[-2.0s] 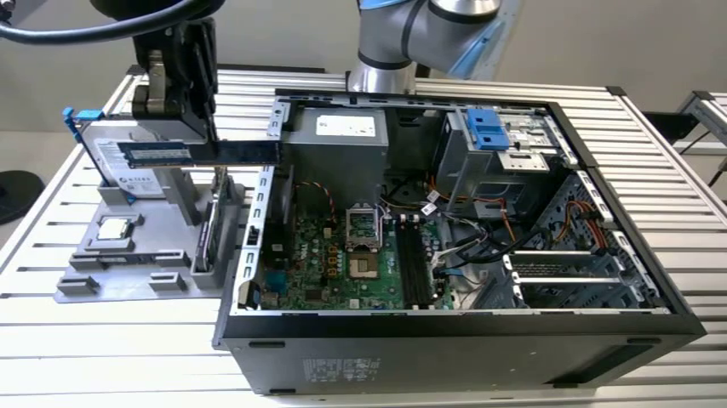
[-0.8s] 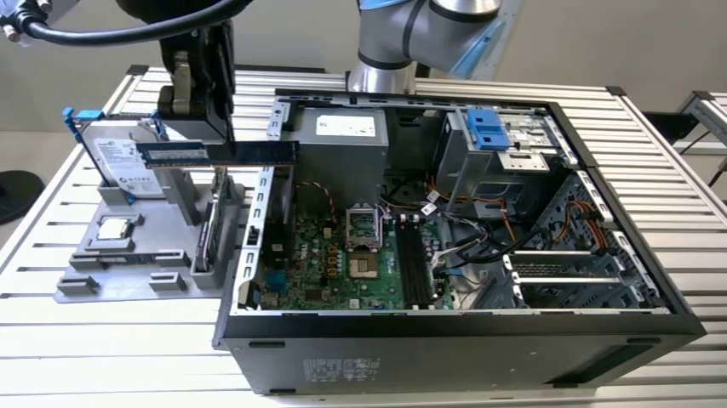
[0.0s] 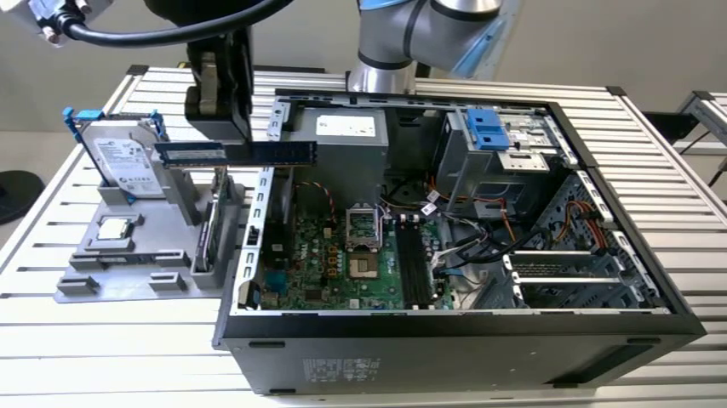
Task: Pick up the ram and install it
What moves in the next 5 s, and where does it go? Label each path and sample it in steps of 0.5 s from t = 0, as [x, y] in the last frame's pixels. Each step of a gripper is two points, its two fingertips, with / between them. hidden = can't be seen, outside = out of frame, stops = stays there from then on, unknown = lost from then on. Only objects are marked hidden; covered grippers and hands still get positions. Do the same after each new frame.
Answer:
RAM stick: [235, 154] [246, 154] [257, 155] [268, 155] [279, 155] [289, 155] [297, 155] [306, 155] [314, 155] [322, 156] [331, 156]
gripper: [241, 156]/[241, 156] [252, 156]/[252, 156] [263, 156]/[263, 156] [277, 156]/[277, 156] [285, 157]/[285, 157] [294, 157]/[294, 157] [302, 157]/[302, 157] [310, 157]/[310, 157] [317, 157]/[317, 157] [325, 157]/[325, 157] [336, 157]/[336, 157]

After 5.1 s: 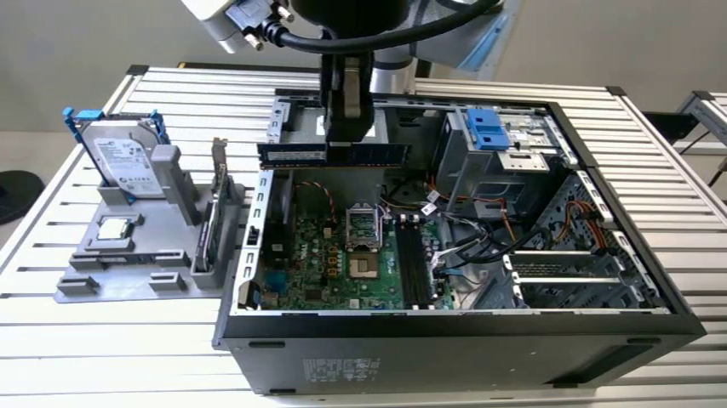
RAM stick: [333, 156] [348, 156] [362, 156] [371, 156] [378, 156] [387, 156] [394, 157] [401, 157] [408, 157] [413, 158] [416, 158]
gripper: [339, 157]/[339, 157] [353, 158]/[353, 158] [363, 158]/[363, 158] [373, 158]/[373, 158] [381, 158]/[381, 158] [390, 158]/[390, 158] [398, 158]/[398, 158] [404, 159]/[404, 159] [411, 159]/[411, 159] [416, 159]/[416, 159] [417, 159]/[417, 159]

